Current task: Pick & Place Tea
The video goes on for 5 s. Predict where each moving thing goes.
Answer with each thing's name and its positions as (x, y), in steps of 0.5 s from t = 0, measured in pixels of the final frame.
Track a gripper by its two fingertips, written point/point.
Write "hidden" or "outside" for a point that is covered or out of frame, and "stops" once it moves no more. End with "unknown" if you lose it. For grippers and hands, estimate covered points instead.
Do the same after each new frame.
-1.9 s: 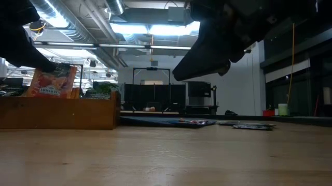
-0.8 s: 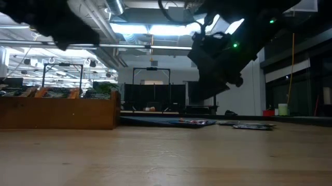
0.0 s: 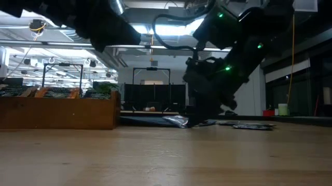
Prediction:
dark purple tea packet: (181, 122) (169, 128) (167, 129) (183, 130) (196, 131) (196, 131) (197, 131) (198, 131) (198, 131) (196, 133) (192, 136)
robot's left gripper: (140, 42)/(140, 38) (146, 33)/(147, 28) (144, 29)/(144, 22) (176, 69)/(178, 66) (180, 86)/(184, 85) (192, 119)/(193, 119) (178, 151)/(178, 151) (180, 127)/(180, 127) (202, 108)/(202, 108) (190, 138)/(190, 138) (174, 151)/(174, 151)
robot's right gripper: (191, 127)/(191, 127) (195, 144)/(196, 144) (192, 139)/(192, 139) (194, 132)/(194, 132) (207, 106)/(207, 105) (229, 113)/(229, 113) (237, 129)/(238, 128) (234, 121)/(234, 121) (229, 119)/(229, 119) (224, 116)/(224, 116) (227, 110)/(230, 118)

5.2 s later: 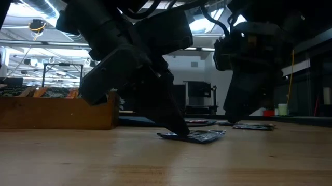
dark purple tea packet: (192, 136) (195, 136) (199, 135) (202, 133) (202, 133) (183, 108) (163, 83) (143, 69) (134, 64) (130, 57) (109, 64)
robot's left gripper: (176, 149)/(176, 149) (181, 146)/(181, 146) (191, 138)/(191, 138) (190, 136)/(190, 136) (168, 85)/(168, 85) (158, 68)/(160, 58) (159, 72)/(162, 54) (149, 55)/(144, 32) (148, 54)/(145, 38) (150, 49)/(150, 49) (116, 37)/(116, 37)
robot's right gripper: (225, 107)/(230, 119) (226, 109)/(233, 125) (219, 125)/(225, 141) (225, 136)/(225, 137) (224, 137)/(224, 137) (191, 108)/(191, 108) (166, 71)/(166, 71) (164, 64)/(164, 64) (155, 56)/(155, 57) (158, 60)/(159, 63) (168, 71)/(170, 79)

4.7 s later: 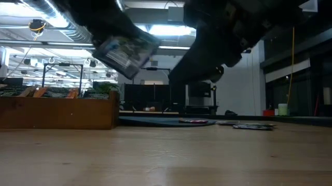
dark purple tea packet: (127, 53) (98, 71) (92, 87) (95, 95) (96, 98) stops
dark purple tea packet: (252, 127) (252, 127) (252, 127) (252, 127) (252, 127) (252, 127) (254, 127) (241, 132) (233, 134) (230, 135) (234, 125)
shiny foil tea packet: (258, 125) (258, 125) (258, 125) (258, 125) (258, 125) (258, 125) (259, 124) (243, 126) (232, 128) (227, 129) (227, 129)
robot's left gripper: (141, 38)/(141, 38) (105, 56)/(105, 56) (97, 72)/(97, 72) (103, 82)/(103, 82) (100, 93)/(102, 89) (103, 70)/(103, 62) (127, 34)/(126, 24) (155, 52)/(157, 43) (197, 78)/(202, 75) (205, 115)/(205, 115) (204, 141)/(204, 141)
robot's right gripper: (169, 74)/(170, 80) (165, 70)/(168, 77) (163, 67)/(166, 74) (152, 51)/(157, 59) (143, 38)/(148, 50) (221, 86)/(224, 87) (250, 121)/(252, 121) (237, 129)/(237, 130) (216, 115)/(216, 115) (265, 104)/(265, 105) (271, 117)/(282, 126)

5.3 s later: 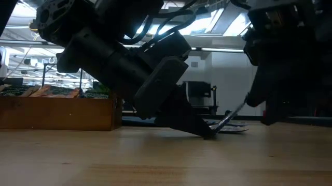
dark purple tea packet: (229, 118) (231, 114) (234, 115) (236, 119) (233, 116) (229, 109) (215, 88) (204, 71) (203, 68) (175, 25) hidden
robot's left gripper: (203, 143)/(203, 143) (203, 144)/(203, 144) (202, 144)/(202, 144) (204, 142)/(204, 142) (204, 138)/(205, 138) (204, 86)/(209, 78) (195, 79)/(202, 67) (185, 89)/(188, 79) (194, 70)/(194, 70) (167, 71)/(167, 71) outside
robot's right gripper: (250, 103)/(265, 121) (239, 84)/(253, 108) (237, 79)/(251, 105) (253, 107)/(260, 115) (256, 113)/(256, 113) (260, 111)/(260, 111) (231, 74)/(231, 74) (220, 58)/(220, 58) (203, 45)/(203, 52) (212, 39)/(212, 47) outside/(186, 4)

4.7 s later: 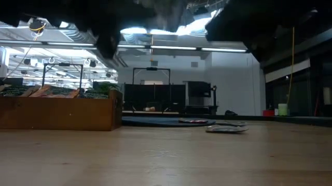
dark purple tea packet: (162, 4) hidden hidden hidden (169, 9) (177, 20) (186, 31) (133, 81) (100, 70) (91, 81) (94, 82)
robot's left gripper: (156, 24)/(156, 23) outside outside outside (157, 12)/outside (175, 32)/(172, 13) (176, 18)/(175, 14) (130, 70)/(130, 70) (96, 62)/(96, 62) (87, 77)/(87, 77) (93, 74)/(93, 74)
robot's right gripper: (208, 28)/(208, 36) outside outside outside (187, 14)/(187, 14) (202, 33)/(202, 33) (203, 34)/(202, 36) (220, 66)/(221, 74) (226, 104)/(228, 114) (218, 100)/(221, 110) (214, 98)/(218, 108)

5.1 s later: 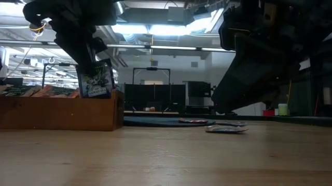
orange tea packet: (56, 96) (56, 96) (56, 96) (56, 96) (56, 96) (63, 96) (71, 97) stops
dark purple tea packet: (95, 82) (96, 88) (96, 94) (96, 97) (96, 97) (103, 97) (111, 97) (113, 97) hidden hidden hidden
shiny foil tea packet: (227, 129) (227, 129) (227, 129) (227, 129) (214, 133) (202, 137) (200, 138) (200, 138) (203, 136) (203, 136) (199, 136)
wooden tea box: (61, 111) (61, 111) (61, 111) (61, 111) (61, 111) (65, 112) (69, 112) stops
robot's left gripper: (94, 75)/(94, 75) (97, 76)/(95, 75) (101, 74)/(97, 72) (130, 25)/(127, 18) (156, 56)/(154, 52) (159, 106)/(159, 105) (175, 111)/(175, 111) (170, 104)/(170, 104) (177, 126)/(177, 126) (177, 141)/(177, 141) (185, 140)/(185, 140)
robot's right gripper: (214, 98)/(218, 108) (214, 98)/(218, 108) (218, 108)/(224, 116) (221, 119)/(226, 122) (223, 135)/(224, 135) (201, 129)/(202, 130) (234, 70)/(234, 71) (272, 54)/(272, 56) (281, 112)/(282, 121) (247, 142)/(258, 147) (209, 129)/(223, 133)

